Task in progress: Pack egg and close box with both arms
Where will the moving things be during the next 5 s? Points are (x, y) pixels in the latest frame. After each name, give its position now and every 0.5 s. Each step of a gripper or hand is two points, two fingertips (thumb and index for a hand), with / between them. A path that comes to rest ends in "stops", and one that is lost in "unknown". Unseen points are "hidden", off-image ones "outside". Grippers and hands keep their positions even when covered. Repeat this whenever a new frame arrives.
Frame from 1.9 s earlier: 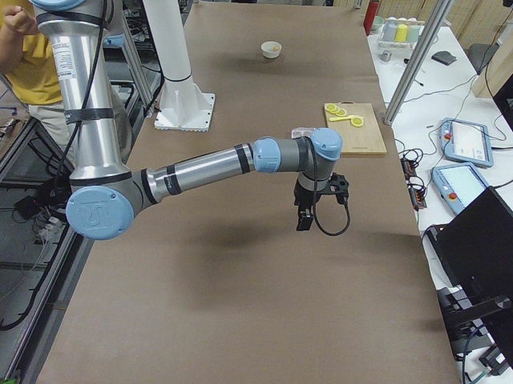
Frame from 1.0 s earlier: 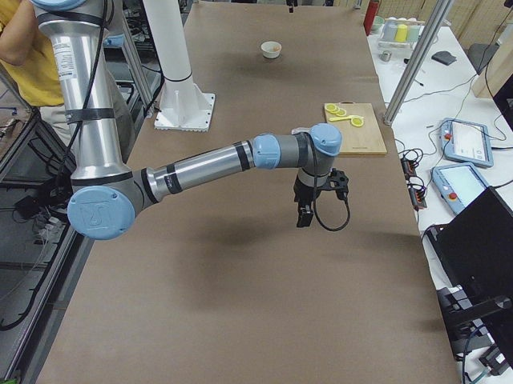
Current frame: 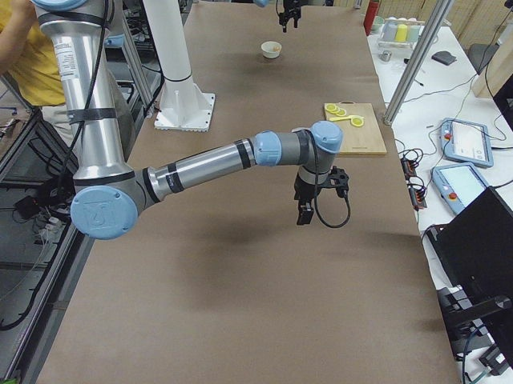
hand in image (person's right) on the left: (32, 5)/(37, 3) (39, 13)/(44, 15) (45, 21)/(51, 26) (50, 27)/(56, 34) stops
robot's left gripper: (297, 31)/(287, 35) (293, 38)/(284, 41) (288, 40)/(278, 43) (284, 45)/(274, 47) (281, 47)/(271, 49) (279, 48)/(270, 50) (278, 50)/(269, 52) (280, 52)/(270, 53) (281, 53)/(272, 55) stops

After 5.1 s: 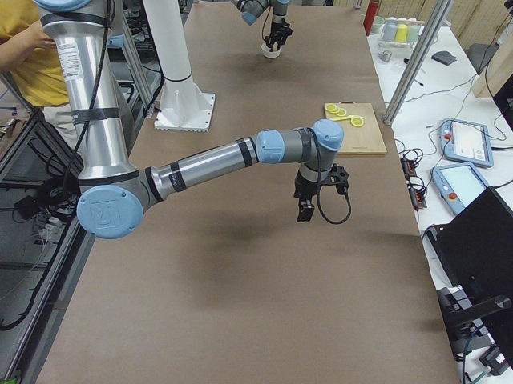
brown egg: (274, 49) (274, 49) (274, 48) (277, 49) (285, 51) (290, 58) (291, 73) (292, 88) (297, 99) (301, 110) (302, 118)
robot's left gripper: (279, 55)/(273, 57) (279, 56)/(273, 57) (279, 55)/(272, 56) (280, 53)/(273, 54) (289, 54)/(282, 55) (299, 59)/(293, 61) (297, 76)/(291, 77) (297, 93)/(290, 94) (305, 108)/(298, 110) (308, 115)/(301, 117) (306, 122)/(299, 125)

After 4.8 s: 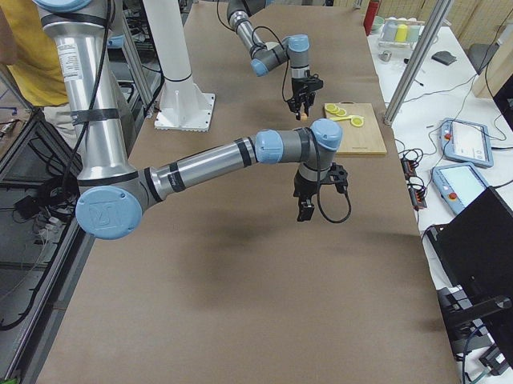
robot's left gripper: (308, 119)/(300, 122) (303, 126)/(296, 129) (304, 128)/(296, 132) (307, 127)/(299, 131) (309, 127)/(301, 131) (309, 126)/(301, 131) (311, 125)/(300, 131) (315, 119)/(300, 127) (317, 96)/(303, 103) (316, 62)/(304, 69) (316, 36)/(307, 43)
robot's right gripper: (296, 198)/(300, 221) (297, 197)/(301, 219) (296, 196)/(300, 218) (294, 197)/(298, 220) (294, 197)/(298, 220) (293, 198)/(297, 220) (292, 197)/(296, 220) (292, 196)/(296, 219) (292, 195)/(296, 217) (292, 193)/(296, 215) (291, 188)/(296, 210)

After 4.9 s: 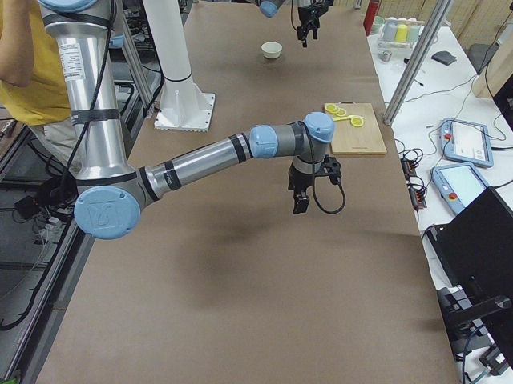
hand in image (person's right) on the left: outside outside outside outside outside (62, 28)/(64, 20) (64, 31)/(68, 31) (66, 33)/(72, 41) (69, 37)/(75, 43) (66, 39)/(72, 45) (47, 27)/(49, 28)
hand in image (person's left) on the right: outside outside outside (68, 26)/(67, 39) (67, 27)/(67, 40) (66, 28)/(67, 40) (65, 25)/(68, 37) (64, 23)/(68, 34) (64, 23)/(67, 34) (55, 24)/(59, 34) (50, 25)/(55, 34)
robot's left gripper: (316, 39)/(307, 46) (309, 25)/(301, 32) (294, 13)/(288, 19) (281, 7)/(276, 12) (279, 5)/(274, 10) (279, 4)/(274, 10) (279, 4)/(274, 9) (280, 3)/(275, 8) (280, 3)/(275, 8) (281, 3)/(276, 9) (284, 4)/(281, 10)
robot's right gripper: (291, 190)/(296, 212) (296, 168)/(303, 187) (295, 154)/(300, 167) (300, 150)/(302, 154) (308, 147)/(308, 147) (314, 141)/(314, 141) (318, 131)/(318, 131) (319, 117)/(319, 117) (329, 123)/(332, 132) (334, 154)/(338, 175) (322, 191)/(324, 215)

